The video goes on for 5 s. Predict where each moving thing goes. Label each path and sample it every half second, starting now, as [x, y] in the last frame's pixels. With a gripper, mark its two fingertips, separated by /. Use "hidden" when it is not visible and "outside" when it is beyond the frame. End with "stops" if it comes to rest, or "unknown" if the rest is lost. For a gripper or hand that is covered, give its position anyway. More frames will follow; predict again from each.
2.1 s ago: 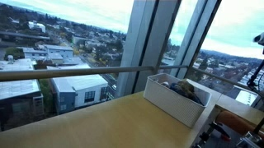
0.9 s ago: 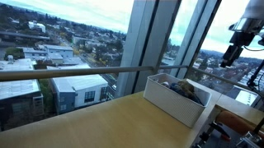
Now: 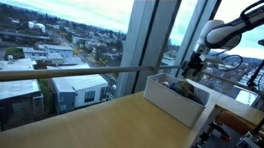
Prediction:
brown plush toy: [186, 88] [186, 85] [189, 77] [190, 70] [175, 79] [160, 89] [154, 104] [153, 123] stops
gripper: [193, 76]/[183, 76] [191, 89]/[180, 89] [187, 91]/[182, 91] [188, 70]/[187, 70] [173, 63]/[172, 63] [150, 89]/[147, 89] [160, 86]/[151, 88] [175, 82]/[165, 83] [182, 88]/[172, 89] [182, 100]/[173, 102] [180, 103]/[174, 104]

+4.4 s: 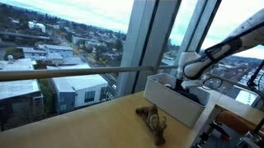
dark navy garment: [184, 98] [184, 97] [184, 97] [186, 88] [186, 65] [182, 35] [182, 9] [173, 32] [159, 75] [146, 109] [138, 129]
pink garment: hidden hidden hidden [173, 84] [174, 59] [163, 45] [150, 35] [141, 59] [135, 87] [127, 107] [122, 118]
purple patterned garment: [169, 92] [169, 92] [169, 92] [169, 89] [170, 78] [155, 89] [153, 96] stops
gripper: [183, 98]/[173, 100] [180, 103]/[173, 104] [178, 99]/[177, 99] [180, 85]/[180, 85] [181, 57]/[181, 57] [179, 22]/[179, 22] outside [163, 7]/[163, 7] [158, 59]/[157, 59] [168, 63]/[160, 63] [180, 62]/[169, 62]

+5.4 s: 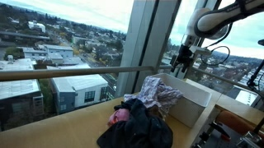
purple patterned garment: [153, 96] [153, 96] [153, 96] [154, 96] [154, 95] [153, 92] [148, 101] [148, 105] stops
peach garment: hidden hidden hidden hidden hidden [176, 81] [165, 70] [153, 74] [151, 78] [142, 92] [133, 107]
gripper: [182, 73]/[173, 73] [182, 94]/[173, 95] [182, 103]/[173, 105] [180, 105]/[176, 106] [177, 96]/[177, 96] [175, 73]/[175, 73] [166, 57]/[166, 57] [154, 55]/[154, 55] [150, 59]/[150, 59] [152, 59]/[149, 59] [162, 64]/[153, 65]

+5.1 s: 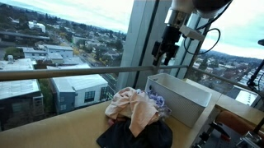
beige cloth: hidden hidden hidden hidden hidden hidden hidden hidden [171, 76] [164, 92] [157, 108]
gripper: [165, 65]/[155, 66] [181, 72]/[173, 73] [175, 80]/[168, 81] [168, 88]/[161, 89] [165, 98]/[158, 100] [165, 103]/[159, 105] [166, 99]/[165, 99] [172, 79]/[172, 79] [174, 58]/[174, 58] [167, 61]/[167, 61] [159, 87]/[156, 89]

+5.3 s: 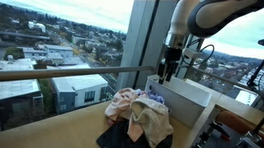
small white cloth: hidden hidden hidden hidden hidden hidden [159, 84] [160, 71] [157, 64] [153, 87] [151, 94]
gripper: [167, 81]/[161, 84] [174, 73]/[167, 75] [165, 79]/[158, 81] [161, 83]/[155, 85] [161, 90]/[155, 91] [159, 93]/[156, 94] [159, 87]/[159, 87] [161, 67]/[161, 68] [158, 59]/[158, 59] [153, 82]/[151, 84] [161, 81]/[153, 85]

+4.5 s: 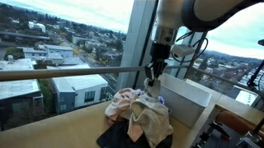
small white cloth: [152, 88] [151, 95] [151, 95] [151, 95] [150, 97] [148, 103] [146, 105] [149, 101] [157, 90] [174, 68] [187, 59]
gripper: [153, 83]/[151, 85] [162, 80]/[153, 85] [168, 77]/[158, 84] [162, 85]/[152, 93] [153, 90]/[144, 97] [146, 104]/[136, 112] [145, 107]/[134, 113] [147, 104]/[140, 108] [155, 93]/[154, 93] [170, 66]/[169, 66] [184, 57]/[184, 57]

